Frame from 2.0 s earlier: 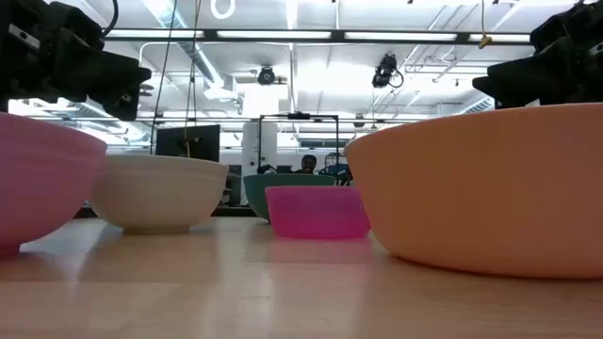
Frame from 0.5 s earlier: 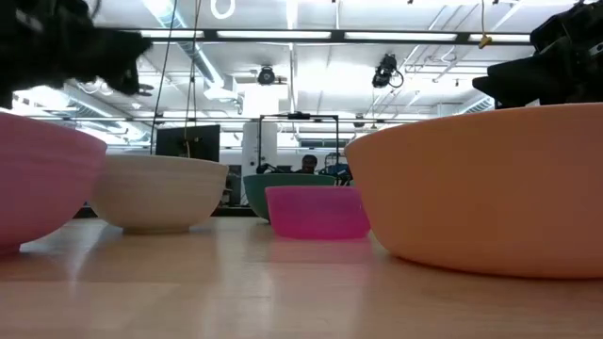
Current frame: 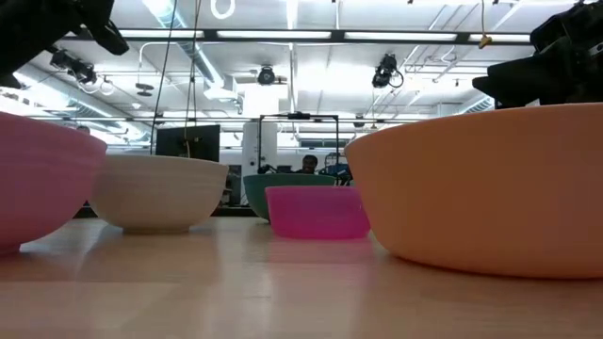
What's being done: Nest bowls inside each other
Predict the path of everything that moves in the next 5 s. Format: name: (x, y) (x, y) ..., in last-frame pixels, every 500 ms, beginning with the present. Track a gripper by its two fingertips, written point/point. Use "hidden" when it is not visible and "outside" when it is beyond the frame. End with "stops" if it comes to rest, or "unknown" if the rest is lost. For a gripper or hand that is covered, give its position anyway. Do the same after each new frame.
robot's left gripper: outside outside outside outside outside outside (180, 89)/(181, 91) (131, 129)/(123, 132) (123, 166)/(115, 169) (118, 187)/(108, 190) (132, 209)/(132, 209)
robot's right gripper: (487, 75)/(475, 84) (497, 5)/(483, 24) (488, 4)/(478, 20) (466, 54)/(465, 63) (463, 67)/(463, 75) (446, 61)/(449, 64) (418, 91)/(425, 91) (418, 53)/(425, 57) (420, 43)/(428, 50) stops

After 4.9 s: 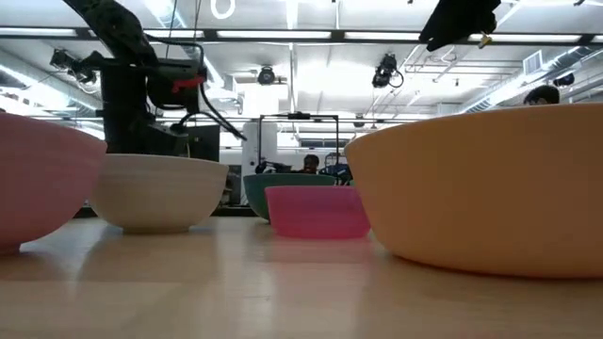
light blue bowl: hidden (214, 111) (328, 77) (357, 115) (380, 148) (383, 161) (385, 172) (385, 172) (385, 172) (385, 172) (396, 176)
robot's left gripper: (131, 210)/(130, 211) (210, 113)/(210, 113) (327, 78)/(327, 78) (388, 128)/(388, 128) (387, 142)/(387, 142) (398, 114)/(398, 109) (316, 81)/(313, 74) outside outside outside outside
robot's right gripper: (422, 42)/(428, 49) (426, 46)/(433, 51) outside/(432, 7) outside outside outside/(439, 0) (432, 81)/(443, 86) (391, 118)/(402, 127) (377, 136)/(387, 144) (397, 151)/(403, 155) (394, 122)/(396, 124)

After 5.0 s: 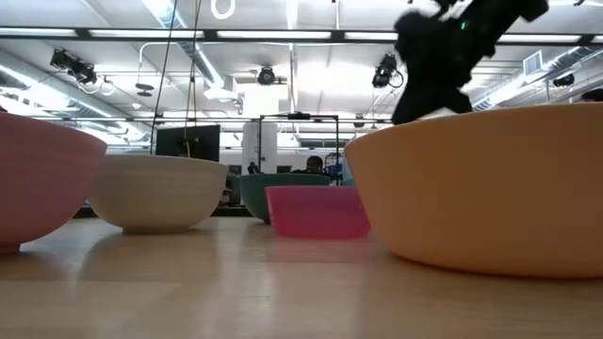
light blue bowl: (396, 176) (396, 178) (397, 190) stops
large orange bowl: (537, 190) (537, 190) (537, 190) (537, 190) (537, 190) (537, 190) (537, 190) (540, 190) (522, 175) (453, 138) (364, 128)
robot's left gripper: outside outside outside outside (187, 52)/(182, 43) (222, 58)/(221, 53) (228, 53)/(226, 48) stops
robot's right gripper: (394, 122)/(396, 124) (357, 129)/(357, 129) (358, 164)/(358, 164) (413, 31)/(413, 31) (470, 11)/(470, 11) (475, 73)/(469, 90) (473, 133)/(457, 147) (480, 187)/(463, 196) (465, 192)/(464, 192) (399, 117)/(399, 117) (377, 116)/(377, 116)

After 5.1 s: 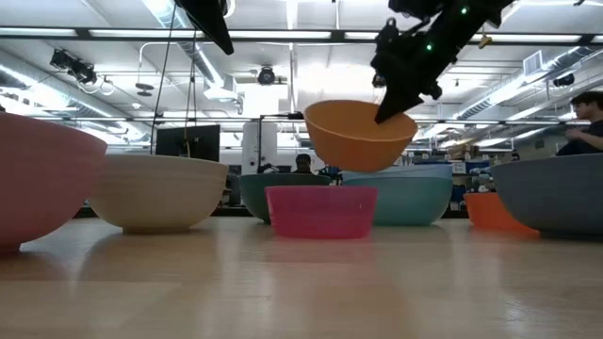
large orange bowl: (360, 136) (389, 158) (391, 181) stops
beige bowl: (156, 193) (156, 193) (156, 193) (156, 193) (156, 193) (156, 193) (159, 186) (161, 190) (160, 192) (144, 192) (273, 79)
robot's left gripper: (231, 54)/(230, 50) (231, 54)/(230, 50) (229, 56)/(228, 53) (173, 73)/(168, 70) (145, 127)/(137, 124) (137, 164)/(132, 163) (138, 181)/(135, 181) (138, 182)/(135, 183) (147, 181)/(145, 182) (150, 190)/(150, 190) (267, 83)/(267, 83)
robot's right gripper: (378, 121)/(378, 121) (412, 144)/(414, 144) (447, 140)/(459, 139) (456, 54)/(464, 63) (441, 6)/(442, 22) stops

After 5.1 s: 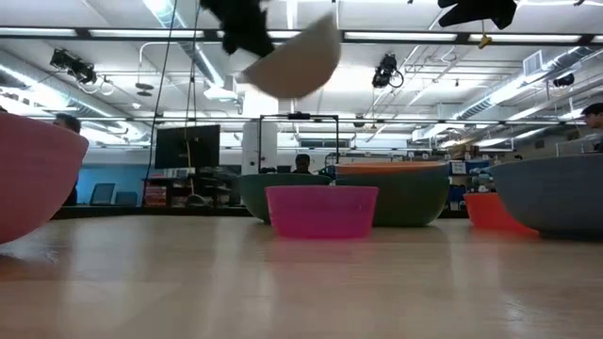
beige bowl: (293, 61) (341, 110) (382, 155) (393, 179) (393, 179) (393, 179) (393, 179) (393, 179) (393, 179) (395, 178) (398, 178)
gray bowl: (577, 196) (577, 196) (577, 196) (577, 196) (577, 196) (577, 196) (577, 196) (543, 162) (510, 128) (474, 132) (437, 146)
robot's left gripper: (281, 66)/(281, 66) (344, 114)/(345, 113) (350, 140)/(355, 139) (310, 91)/(315, 87) (214, 23)/(216, 14) (153, 48)/(155, 39) (141, 79)/(142, 71) (148, 76)/(150, 68) (149, 77)/(151, 69) (149, 77)/(151, 69) (94, 52)/(90, 33)
robot's right gripper: (440, 8)/(440, 23) (436, 12)/(440, 25) (439, 15)/(442, 28) (522, 92)/(529, 97) (584, 124)/(592, 128) (589, 149)/(593, 144) (594, 175)/(597, 169) outside (537, 146)/(537, 146) (404, 106)/(404, 106) (397, 149)/(398, 149)

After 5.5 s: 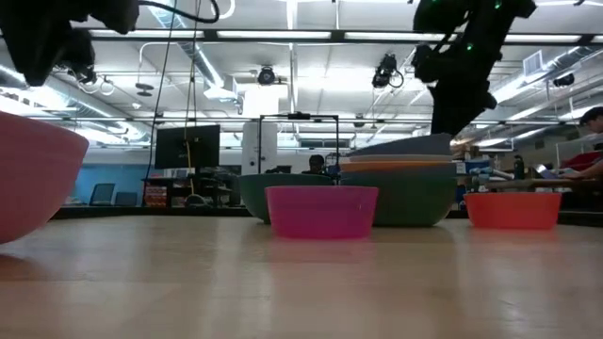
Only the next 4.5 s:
large light pink bowl: (0, 181) (0, 181) (1, 177) (3, 168) (72, 124) (229, 69) (359, 53) (395, 96) (393, 120) (396, 121)
robot's left gripper: (32, 86)/(22, 74) (21, 131)/(10, 120) outside outside (93, 166)/(93, 166) (274, 82)/(274, 82) (345, 63)/(345, 63) (387, 117)/(387, 117) (368, 125)/(370, 125) (365, 128)/(368, 127)
robot's right gripper: (435, 138)/(444, 141) (443, 83)/(453, 93) (441, 90)/(451, 100) (437, 110)/(446, 117) (435, 110)/(445, 116) (417, 49)/(424, 57) outside outside/(424, 4) outside/(424, 5) outside/(426, 10)

